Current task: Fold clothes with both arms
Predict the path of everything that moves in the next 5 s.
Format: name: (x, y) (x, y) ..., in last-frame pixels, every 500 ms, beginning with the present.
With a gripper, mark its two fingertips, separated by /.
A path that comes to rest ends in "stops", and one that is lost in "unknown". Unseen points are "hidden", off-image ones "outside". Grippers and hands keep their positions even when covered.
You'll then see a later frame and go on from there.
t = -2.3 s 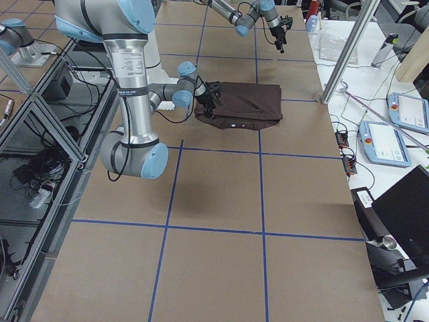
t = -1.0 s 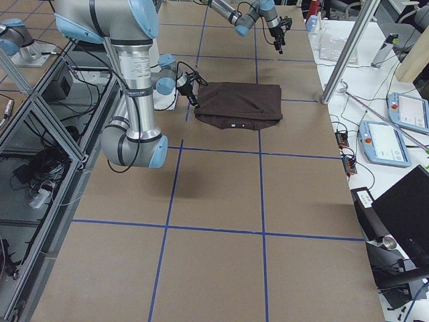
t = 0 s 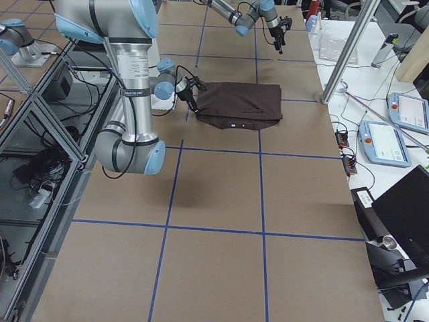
robot's left gripper: (283, 47)/(281, 55) (283, 47)/(281, 55) (283, 47)/(281, 55) (283, 48)/(280, 56) (282, 49)/(279, 57) (281, 50)/(278, 58) (281, 50)/(278, 58) (276, 52)/(274, 59) (245, 59)/(244, 63) (211, 72)/(214, 75) (201, 81)/(204, 83)
robot's right gripper: (199, 114)/(199, 114) (196, 120)/(196, 120) (196, 112)/(196, 119) (205, 107)/(205, 118) (212, 110)/(212, 120) (212, 117)/(214, 126) (215, 129)/(217, 137) (217, 122)/(218, 132) (215, 112)/(214, 127) (217, 110)/(212, 125) (218, 109)/(213, 125)

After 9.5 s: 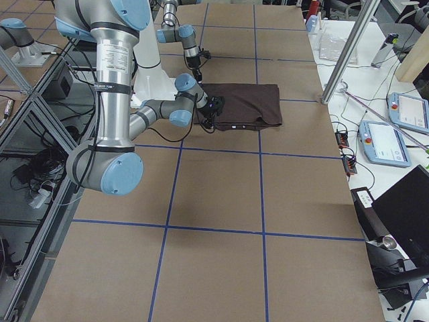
dark brown T-shirt: (239, 107) (239, 107) (239, 107) (239, 107) (239, 107) (239, 106) (240, 106) (237, 104) (231, 99) (226, 95) (227, 97)
robot's left gripper: (200, 88)/(200, 88) (200, 87)/(201, 87) (201, 87)/(201, 87) (203, 87)/(203, 87) (203, 86)/(203, 86) (203, 86)/(203, 86) (204, 86)/(204, 86) (204, 82)/(204, 82) (200, 70)/(200, 70) (194, 54)/(194, 54) (208, 56)/(208, 56)
robot's right gripper: (222, 113)/(216, 127) (218, 111)/(210, 122) (209, 113)/(203, 124) (206, 116)/(201, 125) (205, 119)/(201, 126) (205, 119)/(202, 124) (204, 120)/(204, 121) (205, 118)/(204, 118) (204, 108)/(203, 109) (194, 87)/(194, 87) (204, 89)/(204, 90)

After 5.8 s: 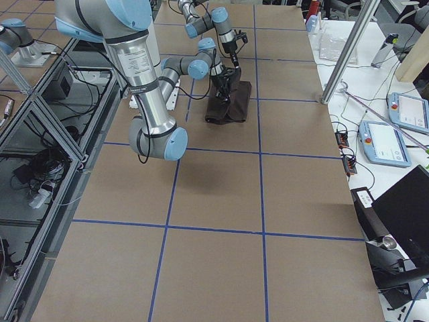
robot's left gripper: (241, 74)/(241, 75) (245, 79)/(245, 79) (248, 71)/(248, 77) (250, 67)/(248, 73) stops
robot's right gripper: (231, 106)/(230, 106) (236, 113)/(235, 113) (238, 101)/(235, 108) (232, 97)/(230, 107) (231, 105)/(231, 114) (236, 108)/(237, 116) (243, 105)/(244, 113) (236, 97)/(237, 106) (229, 108)/(231, 115) (228, 111)/(231, 118) (235, 114)/(239, 120)

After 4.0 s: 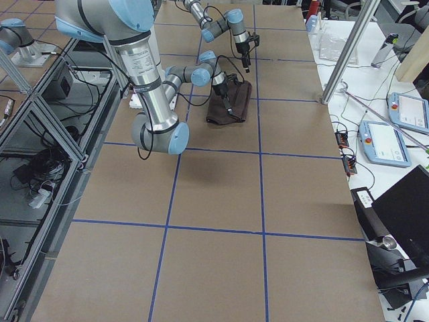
robot's left gripper: (249, 67)/(248, 73) (249, 67)/(248, 73) (249, 67)/(248, 73) (249, 67)/(247, 74) (248, 69)/(246, 75) (240, 77)/(238, 84) (237, 81)/(234, 89) (242, 81)/(240, 89) (256, 77)/(256, 87) (268, 71)/(268, 80) (270, 70)/(268, 78)
robot's right gripper: (229, 107)/(231, 114) (228, 111)/(231, 118) (235, 114)/(238, 120) (255, 116)/(257, 122) (269, 117)/(271, 126) (271, 105)/(273, 115) (270, 104)/(273, 114) (270, 105)/(272, 115) (270, 106)/(272, 116) (269, 104)/(271, 114) (256, 99)/(259, 109)

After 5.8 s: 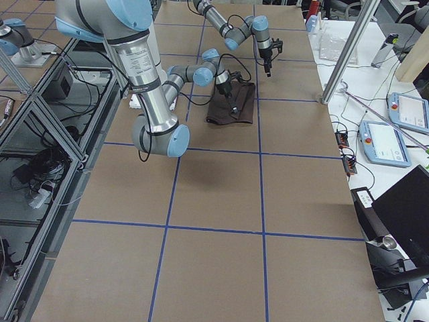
robot's left gripper: (270, 69)/(269, 77) (270, 69)/(269, 77) (269, 69)/(268, 77) (269, 69)/(268, 77) (269, 69)/(267, 77) (269, 69)/(267, 77) (268, 68)/(267, 75) (261, 70)/(260, 76) (257, 43)/(253, 51) (261, 8)/(255, 16) outside/(245, 2)
robot's right gripper: (233, 106)/(236, 113) (231, 108)/(232, 113) (228, 110)/(229, 115) (230, 112)/(230, 116) (235, 115)/(235, 116) (254, 118)/(254, 118) (263, 110)/(263, 113) (273, 102)/(275, 114) (276, 123)/(281, 138) (256, 171)/(264, 190) (215, 208)/(217, 230)

